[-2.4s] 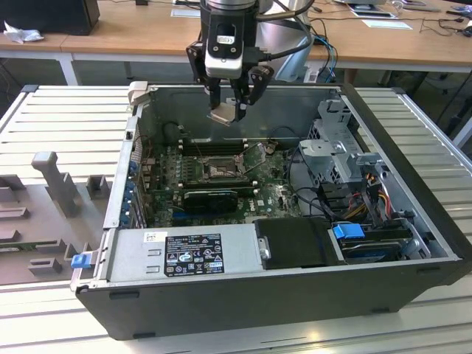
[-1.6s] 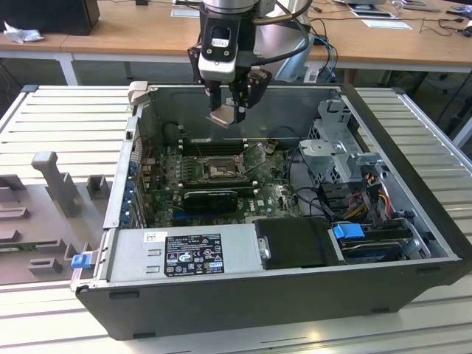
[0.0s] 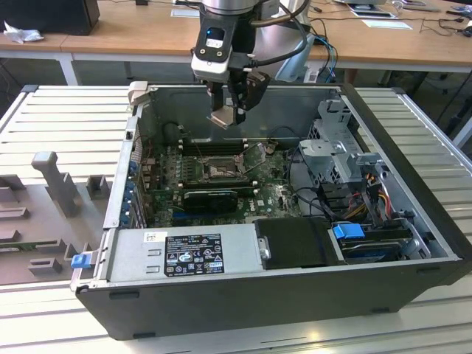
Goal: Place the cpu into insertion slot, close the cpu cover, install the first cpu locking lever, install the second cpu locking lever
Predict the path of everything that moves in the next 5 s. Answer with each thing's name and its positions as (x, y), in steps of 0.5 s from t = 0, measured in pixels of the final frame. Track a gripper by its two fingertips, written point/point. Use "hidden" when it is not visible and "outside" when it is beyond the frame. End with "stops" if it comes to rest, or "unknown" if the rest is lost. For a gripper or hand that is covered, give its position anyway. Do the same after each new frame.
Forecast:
square silver CPU chip: (226, 116) (226, 116) (226, 116) (226, 117) (226, 117) (226, 117) (226, 118) (226, 118) (226, 121) (226, 123) (226, 126)
gripper: (237, 123)/(219, 112) (237, 124)/(219, 112) (237, 124)/(220, 112) (237, 124)/(220, 112) (237, 125)/(220, 112) (237, 125)/(221, 112) (237, 125)/(221, 112) (236, 127)/(223, 113) (235, 130)/(225, 116) (235, 133)/(226, 118) (235, 135)/(226, 120)

